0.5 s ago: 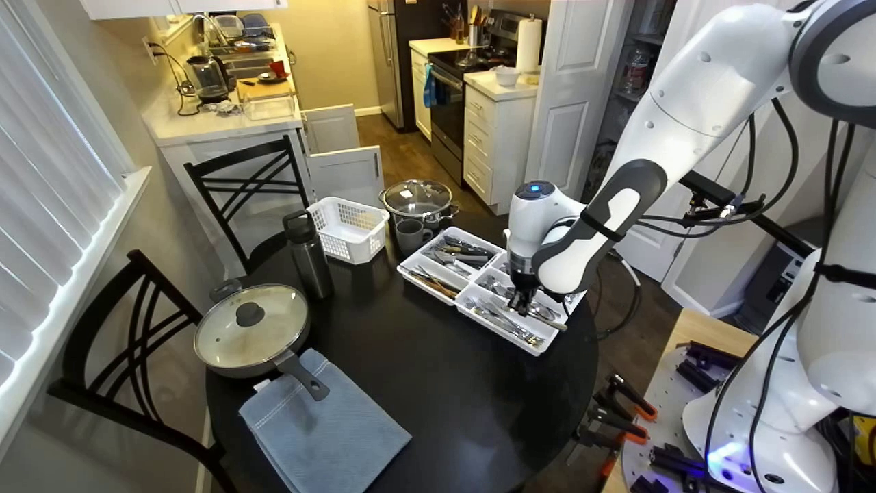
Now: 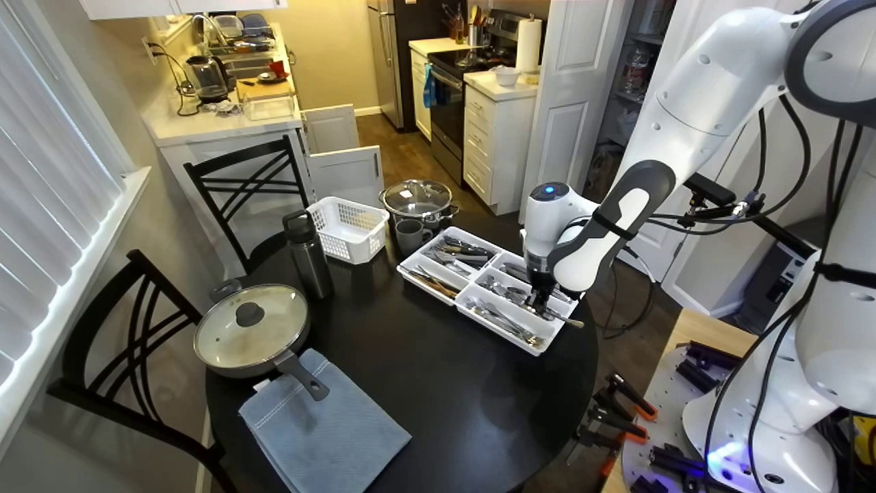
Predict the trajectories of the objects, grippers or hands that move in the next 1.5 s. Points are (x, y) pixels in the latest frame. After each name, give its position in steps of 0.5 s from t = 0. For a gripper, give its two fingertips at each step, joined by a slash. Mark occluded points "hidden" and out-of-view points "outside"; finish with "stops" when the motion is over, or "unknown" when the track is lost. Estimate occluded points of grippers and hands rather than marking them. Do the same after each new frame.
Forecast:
metal utensil with pale handle: (553, 314) (532, 307) (525, 303) (521, 301)
gripper: (541, 310)/(540, 311) (522, 304)/(517, 309) (514, 294)/(499, 309) (512, 284)/(492, 305)

